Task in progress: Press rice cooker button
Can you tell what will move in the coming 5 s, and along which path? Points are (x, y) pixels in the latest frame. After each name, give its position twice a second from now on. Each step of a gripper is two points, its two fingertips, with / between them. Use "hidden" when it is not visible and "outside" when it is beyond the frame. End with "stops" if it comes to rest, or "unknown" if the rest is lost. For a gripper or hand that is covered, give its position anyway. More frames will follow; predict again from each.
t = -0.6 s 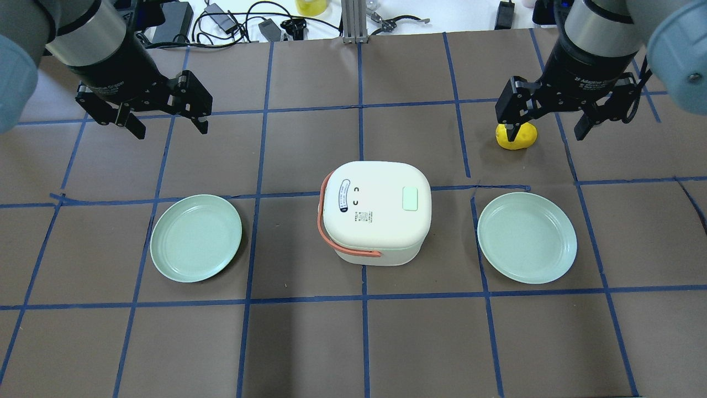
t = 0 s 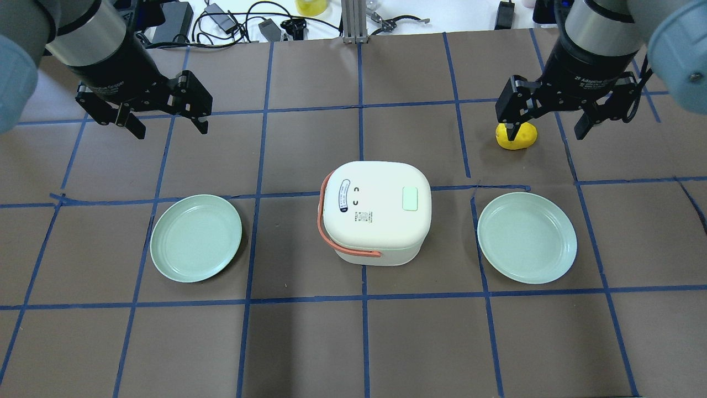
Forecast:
robot's right gripper: (513, 135)/(575, 134) (511, 131)/(574, 130) (512, 131)/(575, 130) (511, 135)/(573, 135) (506, 137)/(564, 138) (494, 148)/(505, 149) (456, 166)/(456, 166) (426, 183)/(426, 183) (413, 192)/(413, 192) (413, 197)/(413, 197) (413, 200)/(413, 200)

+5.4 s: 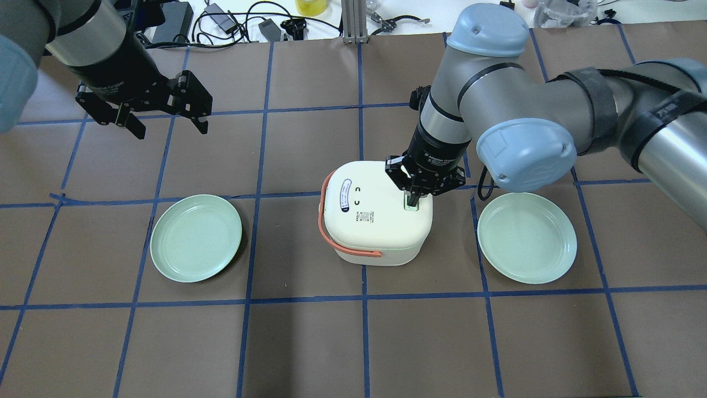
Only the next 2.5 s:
white rice cooker lid: (378, 206) (377, 201) (353, 189) (327, 176) stops
robot's right gripper: (412, 201)/(412, 201) (413, 184)/(413, 184) (414, 143)/(444, 151) (449, 121)/(508, 126) (480, 117)/(540, 120) (485, 121)/(546, 123)

